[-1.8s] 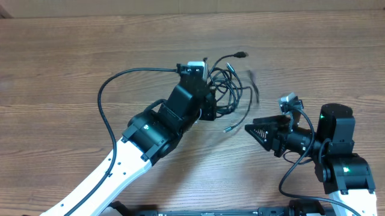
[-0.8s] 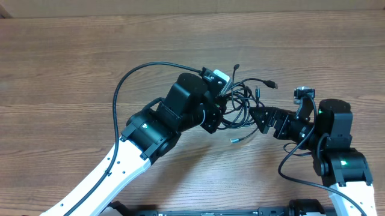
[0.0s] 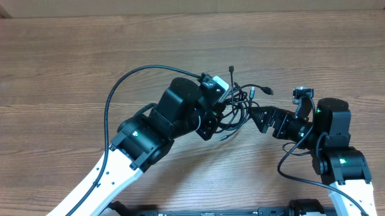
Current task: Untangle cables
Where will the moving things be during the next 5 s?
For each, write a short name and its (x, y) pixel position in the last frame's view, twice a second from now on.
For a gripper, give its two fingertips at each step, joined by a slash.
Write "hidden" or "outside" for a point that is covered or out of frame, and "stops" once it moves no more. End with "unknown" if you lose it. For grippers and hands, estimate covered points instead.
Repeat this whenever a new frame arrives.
tangled black cable bundle: (237, 109) (243, 116) (246, 114) (245, 108) (227, 105) (225, 112) (230, 122) (224, 142) (209, 156) stops
robot's left gripper: (223, 106)/(223, 106) (239, 117)/(240, 117) (250, 123)/(250, 123) (232, 109)/(232, 109) (218, 107)/(218, 107) (202, 97)/(202, 97) (224, 121)/(224, 121) (238, 118)/(239, 131) (217, 111)/(227, 124) (184, 134)/(197, 148) (189, 130)/(198, 153)
robot's right gripper: (250, 110)/(271, 114) (250, 110)/(271, 114) (251, 110)/(272, 114) (252, 111)/(274, 117) (247, 109)/(267, 112) (245, 117)/(263, 112) (239, 137)/(250, 118) (244, 130)/(246, 126) (241, 132)/(252, 118) (245, 122)/(265, 114) (245, 121)/(265, 114)

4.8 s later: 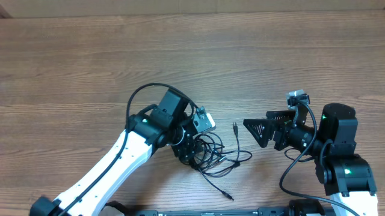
tangled black cable bundle: (209, 156) (209, 156) (218, 154) (223, 143) (226, 126) (231, 114) (243, 119) (247, 121) (251, 117) stops
robot's left gripper: (191, 129)/(201, 150) (191, 132)/(199, 153) (208, 142)/(208, 142) (211, 122)/(211, 122) (213, 92)/(213, 92) (224, 110)/(224, 110) (237, 117)/(237, 117) (233, 107)/(236, 114) (210, 111)/(223, 121) (219, 112)/(235, 122) (225, 115)/(237, 123)
robot's right gripper: (245, 122)/(265, 114) (246, 121)/(265, 114) (245, 120)/(265, 114) (244, 120)/(264, 114) (242, 121)/(258, 111) (239, 128)/(252, 114) (241, 127)/(249, 116) (246, 121)/(246, 121) (249, 117)/(249, 117) stops

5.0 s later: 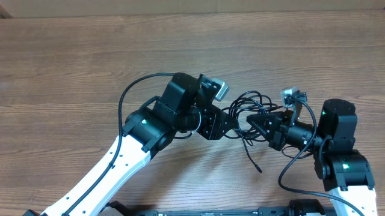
tangled black cable bundle: (250, 117) (249, 122) (249, 121) (244, 126) (245, 129) (246, 128) stops
robot's left gripper: (225, 115)/(237, 123) (234, 127)/(241, 141) (206, 118)/(217, 131) (204, 106)/(222, 119) (216, 110)/(230, 123) (219, 114)/(233, 128) (220, 116)/(233, 129) (211, 109)/(226, 121) (223, 111)/(236, 123) (228, 117)/(236, 122) (238, 122)/(238, 122)

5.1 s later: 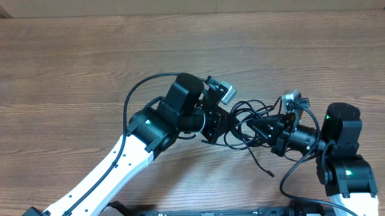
tangled black cable bundle: (248, 126) (248, 127) (249, 128) (248, 123) (246, 115) (243, 112) (247, 115) (250, 118) (253, 119) (252, 115) (248, 112)
robot's left gripper: (238, 122)/(238, 123) (237, 123)/(237, 123) (240, 121)/(240, 121) (236, 125)/(236, 125) (228, 120)/(228, 120) (218, 103)/(218, 103) (223, 103)/(223, 103) (247, 119)/(247, 120) (254, 132)/(254, 132) (237, 118)/(237, 118) (224, 108)/(224, 108)
robot's right gripper: (248, 121)/(248, 121) (252, 121)/(252, 121) (258, 122)/(258, 122) (265, 119)/(271, 119) (264, 115)/(289, 119) (259, 117)/(284, 118) (247, 125)/(267, 114) (247, 123)/(267, 114) (246, 115)/(266, 113) (251, 112)/(273, 116) (257, 111)/(279, 118)

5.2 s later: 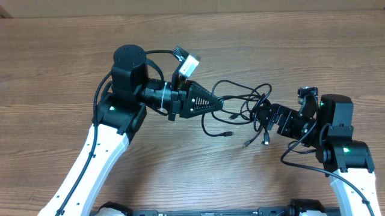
tangled black cable bundle: (246, 110) (243, 108) (250, 119) (255, 127) (255, 127) (255, 127) (255, 127) (254, 125) (241, 100) (244, 101) (252, 109)
robot's left gripper: (221, 106)/(221, 106) (209, 96)/(209, 96) (195, 93)/(195, 93) (203, 96)/(203, 97) (219, 116)/(224, 119) (235, 134)/(245, 139) (249, 137)/(258, 142) (253, 136)/(253, 136) (236, 101)/(237, 101) (232, 103)/(232, 103) (248, 117)/(248, 118)
robot's right gripper: (259, 111)/(281, 118) (259, 110)/(281, 118) (284, 119)/(287, 120) (278, 115)/(295, 123) (273, 111)/(297, 124) (275, 108)/(295, 126) (275, 108)/(296, 127) (275, 108)/(296, 127) (265, 115)/(288, 123) (251, 119)/(264, 112) (250, 123)/(260, 113)

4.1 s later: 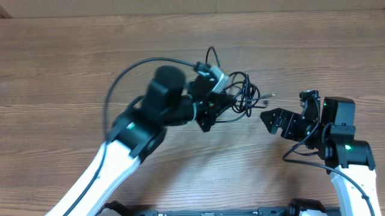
tangled black cable bundle: (238, 94) (246, 102) (254, 111) (252, 117) (249, 123) (246, 126) (244, 131) (245, 142) (240, 137) (234, 125) (231, 102)
robot's left gripper: (235, 101)/(235, 101) (232, 103)/(232, 103) (251, 122)/(251, 122) (251, 133)/(251, 133) (245, 141)/(245, 141) (241, 132)/(241, 133) (216, 109)/(237, 134) (224, 121)/(243, 144) (244, 139)/(244, 140) (233, 119)/(233, 119) (229, 98)/(229, 98)
robot's right gripper: (261, 115)/(283, 121) (250, 121)/(262, 112) (250, 121)/(262, 113) (255, 117)/(268, 115) (250, 124)/(262, 115) (252, 122)/(253, 122) (254, 124)/(255, 123) (253, 136)/(254, 135) (253, 136)/(254, 134) (249, 134)/(265, 120) (250, 133)/(266, 120)

